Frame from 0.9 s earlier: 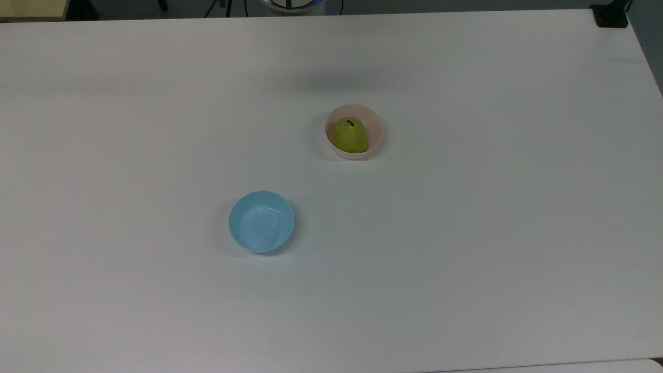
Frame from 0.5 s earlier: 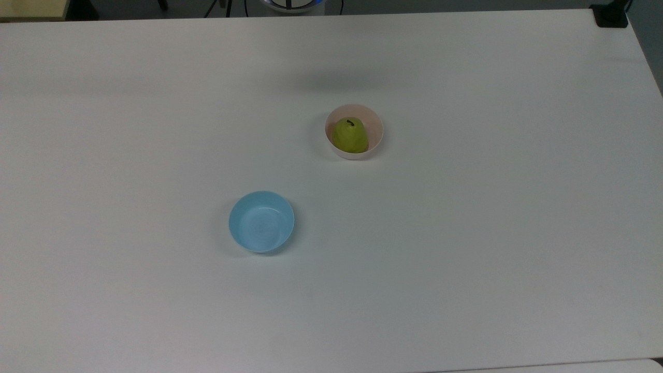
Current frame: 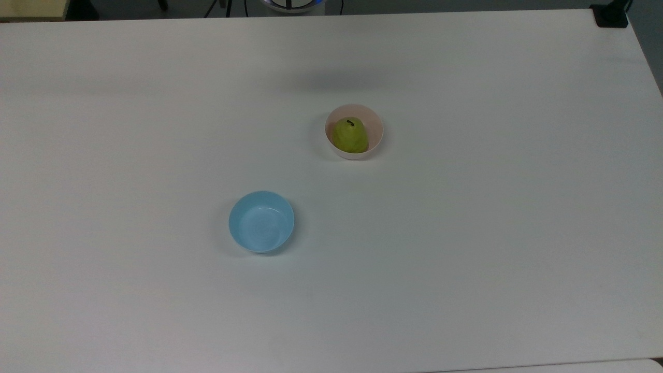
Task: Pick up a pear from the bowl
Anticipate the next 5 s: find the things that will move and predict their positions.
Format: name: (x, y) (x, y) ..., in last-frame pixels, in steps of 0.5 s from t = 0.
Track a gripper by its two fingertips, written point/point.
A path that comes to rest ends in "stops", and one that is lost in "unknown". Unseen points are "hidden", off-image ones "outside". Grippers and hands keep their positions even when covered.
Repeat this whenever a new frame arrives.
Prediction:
green pear: (350, 135) (350, 135) (350, 135) (350, 135) (350, 135) (350, 135) (352, 132) (354, 117) (327, 103) (248, 112) (224, 132)
black two-finger robot gripper: (287, 8)/(290, 8) (262, 21)/(322, 18) (300, 70)/(354, 62) (319, 110)/(369, 100) (328, 126)/(370, 116) (332, 137)/(370, 128) (336, 135)/(366, 126) (338, 116)/(369, 109) (311, 103)/(344, 98) (230, 110)/(265, 109) (207, 128)/(240, 129)

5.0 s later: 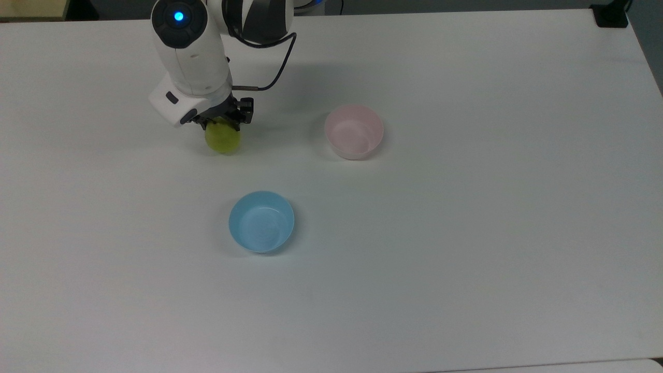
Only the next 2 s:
black two-finger robot gripper: (205, 130)/(238, 131) (196, 127)/(244, 128) (191, 102)/(245, 105) (231, 61)/(291, 63) (247, 24)/(311, 26)

